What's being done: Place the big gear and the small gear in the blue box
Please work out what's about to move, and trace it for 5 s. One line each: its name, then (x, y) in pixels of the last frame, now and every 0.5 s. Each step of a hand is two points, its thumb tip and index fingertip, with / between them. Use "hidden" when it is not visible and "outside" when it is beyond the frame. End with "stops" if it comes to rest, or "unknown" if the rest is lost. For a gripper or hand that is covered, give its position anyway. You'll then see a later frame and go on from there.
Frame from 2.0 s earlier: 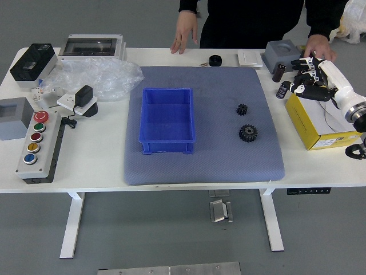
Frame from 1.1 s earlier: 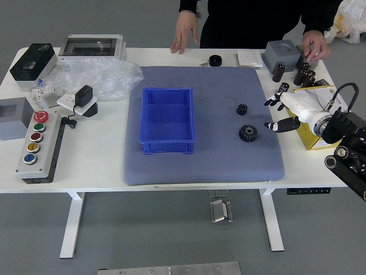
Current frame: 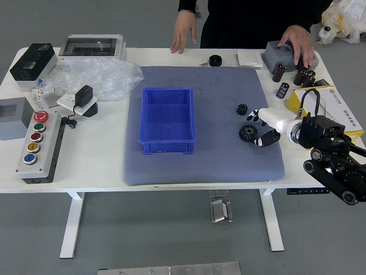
big black gear: (248, 133) (248, 133) (248, 133) (249, 134) (249, 135) (248, 124) (236, 105) (200, 92) (178, 93) (169, 115) (157, 126)
white and black robot hand: (254, 142)/(247, 120) (253, 141)/(246, 119) (250, 143)/(244, 121) (250, 146)/(245, 125) (250, 146)/(245, 127) (249, 136)/(244, 116) (238, 117)/(232, 96) (202, 105)/(194, 82) (180, 107)/(174, 84) (167, 107)/(168, 88) (162, 109)/(166, 82)
human hand on the right: (278, 46)/(296, 64) (281, 49)/(298, 66) (283, 50)/(300, 64) (287, 50)/(302, 65) (290, 51)/(302, 65) (293, 52)/(301, 65) (298, 54)/(305, 63) (305, 60)/(309, 64) (306, 63)/(308, 65) stops

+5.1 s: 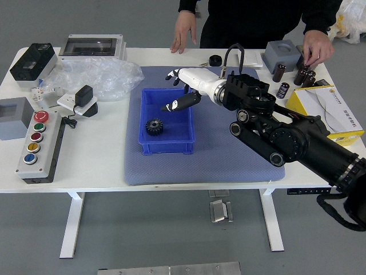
white and black robot hand: (162, 109)/(166, 79) (206, 109)/(212, 82) (236, 117)/(238, 96) (242, 111)/(240, 95) (244, 112)/(241, 98) (247, 112)/(245, 98) (245, 112)/(244, 98) (243, 113)/(242, 99) (243, 113)/(242, 99) (240, 113)/(240, 100) (242, 117)/(241, 105)

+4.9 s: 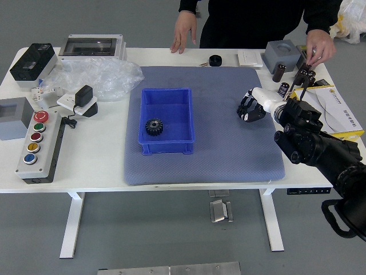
small black gear: (242, 110) (242, 111) (242, 109) (242, 109) (242, 109) (242, 109) (242, 109) (237, 111) (236, 112) stops
white and black robot hand: (242, 117)/(241, 105) (242, 117)/(242, 105) (243, 109)/(244, 96) (244, 111)/(245, 98) (242, 115)/(242, 103) (243, 116)/(244, 105) (247, 113)/(249, 102) (241, 116)/(242, 105) (241, 119)/(242, 107) (242, 114)/(244, 103) (240, 116)/(239, 103)

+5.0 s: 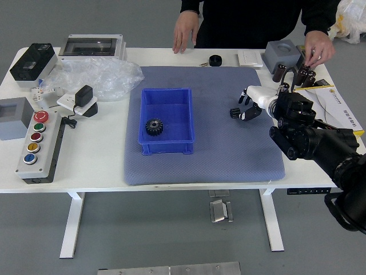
small black gear: (235, 113) (235, 113) (235, 113) (236, 112) (237, 111) (246, 100) (251, 77) (210, 71) (166, 83) (165, 109) (171, 126)
white and black robot hand: (240, 116)/(239, 103) (233, 117)/(234, 105) (228, 119)/(231, 107) (232, 117)/(231, 107) (235, 117)/(233, 107) (243, 107)/(241, 97) (250, 87)/(246, 75) (211, 82)/(205, 68) (168, 95)/(160, 80) (165, 114)/(159, 100) (169, 111)/(169, 93)
human hand on the left: (194, 45)/(182, 53) (202, 50)/(185, 57) (202, 50)/(185, 58) (201, 50)/(184, 57) stops

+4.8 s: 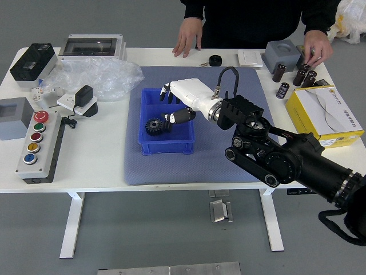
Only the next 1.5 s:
small black gear: (166, 126) (179, 125) stops
white and black robot hand: (162, 115)/(161, 100) (180, 105)/(181, 82) (229, 96)/(235, 75) (274, 80)/(281, 62)
human hand on the left: (199, 49)/(184, 57) (199, 49)/(184, 57) (192, 39)/(185, 48) (154, 39)/(149, 43)
human hand on the right: (305, 62)/(308, 65) (307, 47)/(311, 49) (265, 33)/(263, 37) (230, 44)/(239, 46)

